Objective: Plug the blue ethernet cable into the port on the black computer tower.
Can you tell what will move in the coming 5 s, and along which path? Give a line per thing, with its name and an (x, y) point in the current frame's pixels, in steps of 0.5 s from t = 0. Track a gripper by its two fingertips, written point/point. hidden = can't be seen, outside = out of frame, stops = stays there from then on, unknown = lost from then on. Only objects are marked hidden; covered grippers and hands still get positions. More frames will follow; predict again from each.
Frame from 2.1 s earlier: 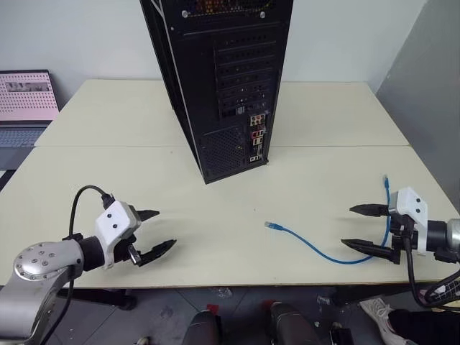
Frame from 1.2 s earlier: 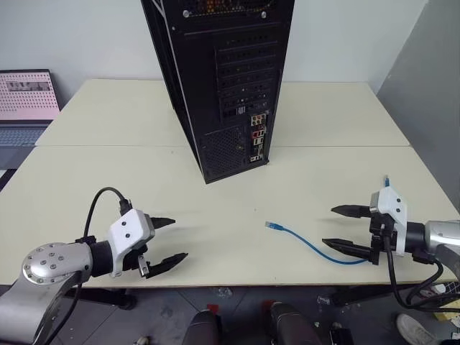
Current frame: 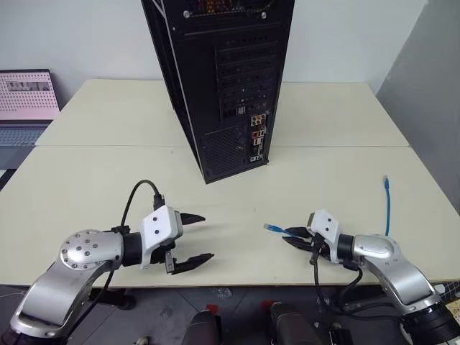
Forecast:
blue ethernet cable: (346, 238) (325, 226) (321, 228) (319, 229) (321, 228) (324, 227) (325, 226) (324, 227) (323, 224) (321, 212) (319, 201)
left gripper: (206, 219)/(214, 254) (226, 209)/(234, 241) (234, 216)/(238, 237) (239, 224)/(240, 231) (243, 219)/(243, 227) (248, 213)/(245, 222) (250, 208)/(247, 218) (248, 208)/(245, 218) (230, 193)/(239, 210) (203, 167)/(227, 189) (207, 153)/(236, 173)
right gripper: (285, 230)/(282, 237) (263, 221)/(263, 225) (258, 223)/(258, 228) (256, 224)/(256, 229) (257, 220)/(254, 230) (257, 216)/(251, 230) (256, 212)/(249, 228) (254, 213)/(252, 220) (257, 202)/(255, 207) (263, 172)/(261, 176) (266, 147)/(263, 150)

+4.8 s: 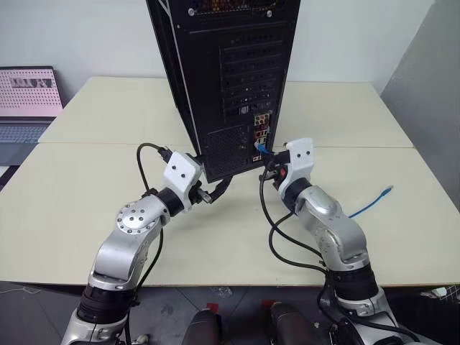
left gripper: (203, 156)/(233, 175) (210, 151)/(238, 172) (209, 149)/(236, 171) (206, 148)/(234, 171) (206, 147)/(234, 171) (204, 147)/(233, 171) stops
right gripper: (265, 150)/(262, 154) (266, 143)/(263, 146) (265, 141)/(261, 144) (267, 138)/(264, 141) (265, 138)/(262, 141) (265, 137)/(262, 141) (261, 137)/(257, 141) (257, 140)/(253, 143) stops

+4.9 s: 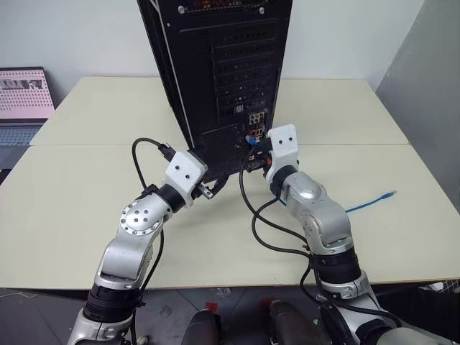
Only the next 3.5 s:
right gripper: (257, 142)/(254, 146) (261, 141)/(258, 144) (265, 139)/(262, 142) (264, 138)/(261, 141) (263, 137)/(260, 141) (262, 136)/(259, 140) (256, 134)/(253, 138) (252, 132)/(249, 137)

